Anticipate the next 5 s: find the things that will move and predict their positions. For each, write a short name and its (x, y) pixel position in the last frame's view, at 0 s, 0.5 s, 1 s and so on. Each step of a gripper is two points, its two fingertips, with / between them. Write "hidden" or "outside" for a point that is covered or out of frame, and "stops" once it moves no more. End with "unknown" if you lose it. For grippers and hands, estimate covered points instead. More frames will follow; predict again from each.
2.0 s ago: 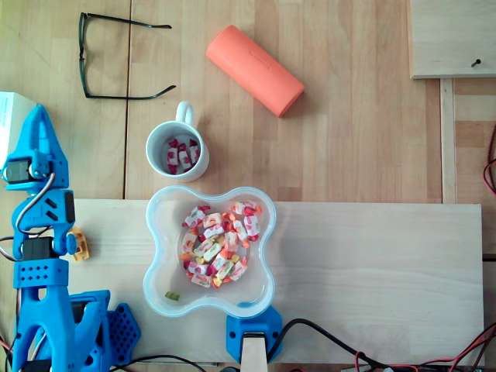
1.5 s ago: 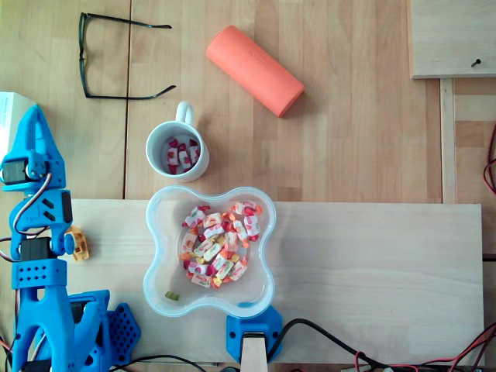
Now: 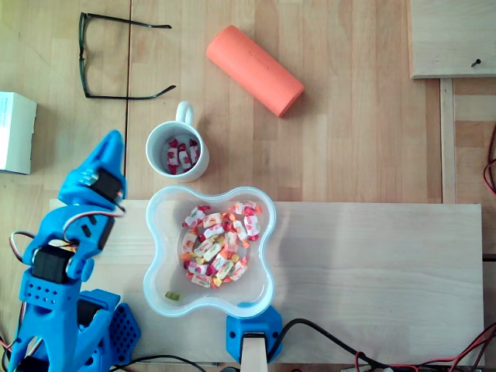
gripper: (115, 128)/(115, 128) (168, 188)/(168, 188) (179, 267)/(180, 267) (162, 288)/(162, 288) (195, 271)/(196, 272) (198, 263)/(201, 269) (196, 262)/(197, 263) (199, 261)/(199, 261) (207, 256)/(207, 257) (208, 261)/(208, 262) (209, 264)/(209, 265)

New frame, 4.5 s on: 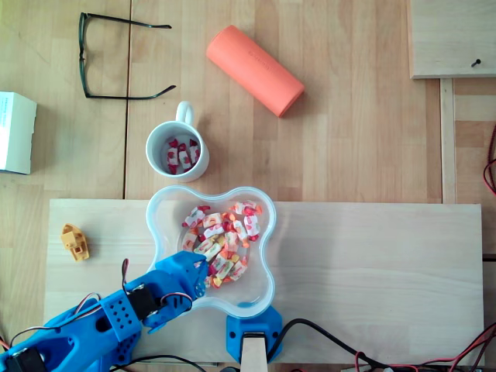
pink and white wrapped candy: (198, 268) (198, 268) (199, 269) (201, 270) (209, 273) stops
gripper: (208, 260)/(208, 261) (209, 264)/(209, 265) (201, 251)/(201, 251) (200, 256)/(200, 256) (210, 272)/(211, 272) (214, 271)/(215, 273) (213, 271)/(218, 279) (211, 272)/(215, 280) (217, 263)/(222, 271) stops

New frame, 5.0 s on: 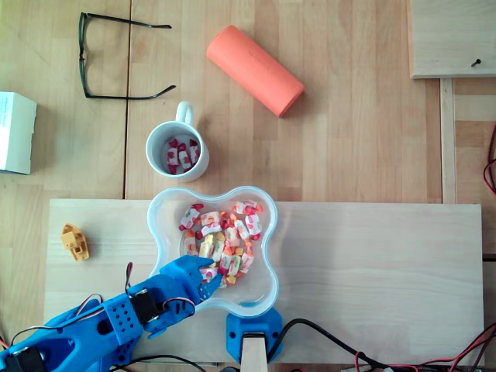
gripper: (217, 263)/(222, 273) (216, 263)/(221, 274) (217, 263)/(226, 280) (217, 263)/(227, 283) (211, 264)/(218, 279) (210, 264)/(214, 271) (211, 264)/(214, 270) (213, 262)/(217, 268) (220, 259)/(224, 265) (221, 259)/(225, 267) (217, 260)/(220, 266)

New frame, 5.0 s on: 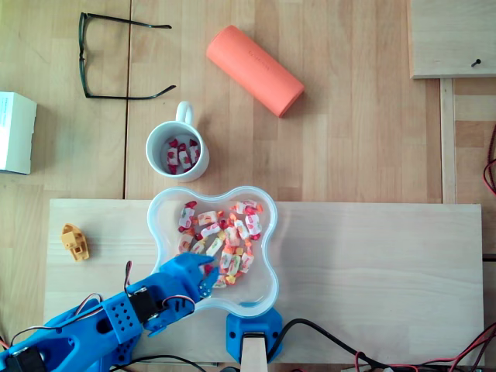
pink and white wrapped candy: (201, 270) (197, 272) (197, 269) (198, 267) (198, 267) (198, 267) (197, 266) (196, 266) (197, 268) (197, 266) (218, 230)
gripper: (217, 260)/(220, 266) (207, 265)/(211, 273) (198, 269)/(203, 278) (198, 270)/(201, 279) (193, 272)/(195, 282) (192, 265)/(194, 274) (200, 258)/(202, 268) (200, 259)/(202, 268) (192, 263)/(194, 273) (193, 263)/(194, 269) (225, 226)/(229, 233)

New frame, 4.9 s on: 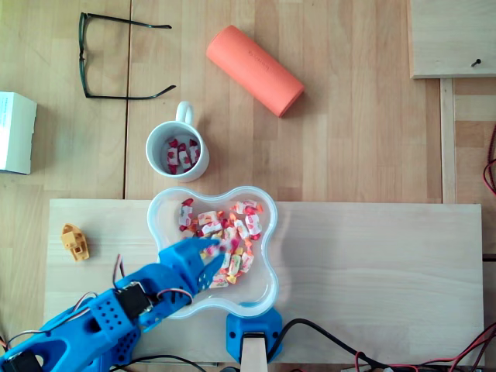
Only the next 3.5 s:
pink and white wrapped candy: (222, 247) (204, 161) (192, 139) (181, 134) (173, 133) (171, 140) (170, 147) (171, 148)
gripper: (222, 241)/(224, 248) (198, 150)/(205, 154) (185, 123)/(191, 126) (173, 129)/(180, 132) (172, 132)/(178, 134) (167, 144)/(174, 145) (164, 149)/(179, 152) (153, 139)/(167, 137)

